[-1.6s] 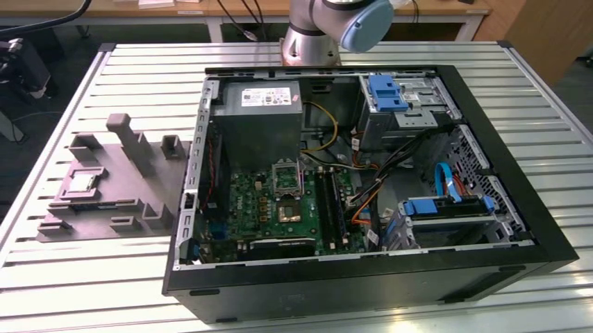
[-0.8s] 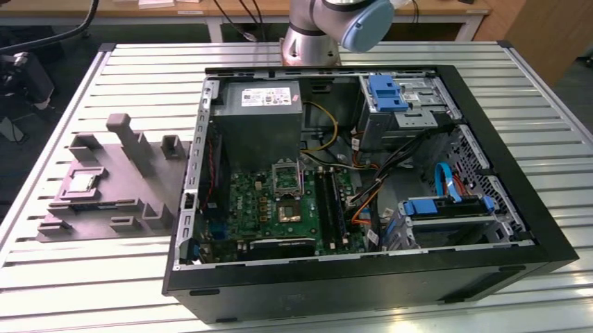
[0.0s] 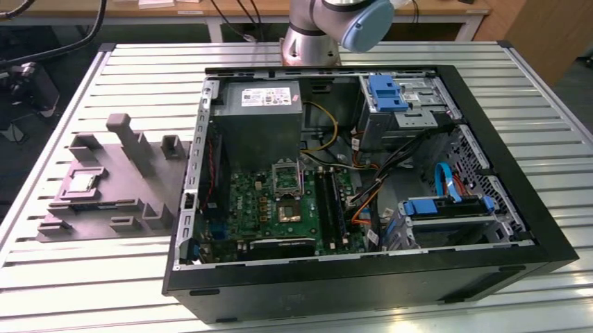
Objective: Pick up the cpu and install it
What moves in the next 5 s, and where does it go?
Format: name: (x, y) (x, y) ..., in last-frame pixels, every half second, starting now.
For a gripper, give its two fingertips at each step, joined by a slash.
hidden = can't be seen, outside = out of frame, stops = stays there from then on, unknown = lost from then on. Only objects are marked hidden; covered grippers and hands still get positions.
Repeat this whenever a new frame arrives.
gripper: (56, 134)/(13, 136) (59, 138)/(17, 141) (63, 143)/(21, 146) (66, 147)/(25, 150) (69, 150)/(28, 153) (69, 151)/(29, 154) (70, 151)/(29, 154) (70, 151)/(29, 154) (72, 154)/(32, 157) (75, 159)/(35, 162) (76, 163)/(37, 165)

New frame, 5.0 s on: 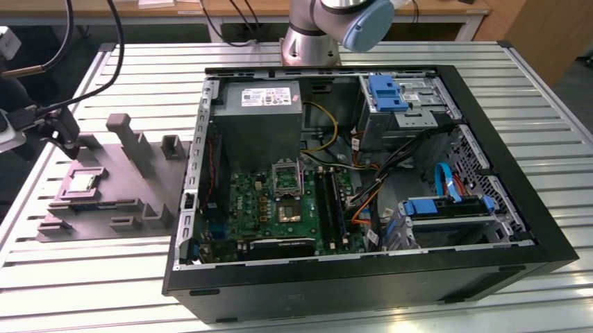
gripper: (76, 163)/(37, 165) (78, 165)/(40, 168) (79, 165)/(40, 168) (79, 165)/(40, 168) (78, 166)/(42, 168) (78, 168)/(44, 170) (80, 171)/(47, 173) (82, 174)/(49, 176) stops

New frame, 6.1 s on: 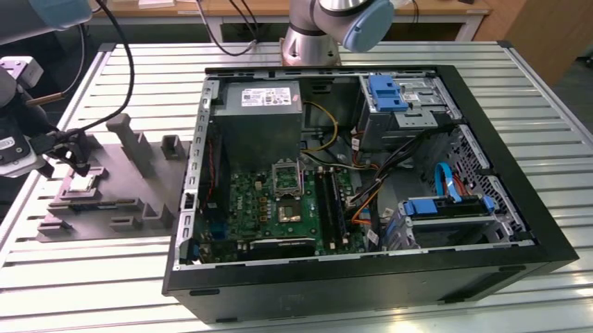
gripper: (88, 180)/(56, 182) (88, 180)/(57, 182) (90, 182)/(58, 183) (91, 183)/(60, 185) (93, 185)/(62, 187) (95, 187)/(64, 189) stops

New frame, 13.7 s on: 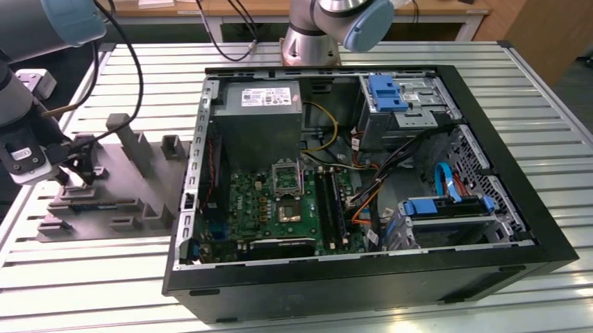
silver square CPU: (75, 179) (74, 178) (73, 177) (72, 176) (72, 175) (71, 174) (70, 174) (69, 173) stops

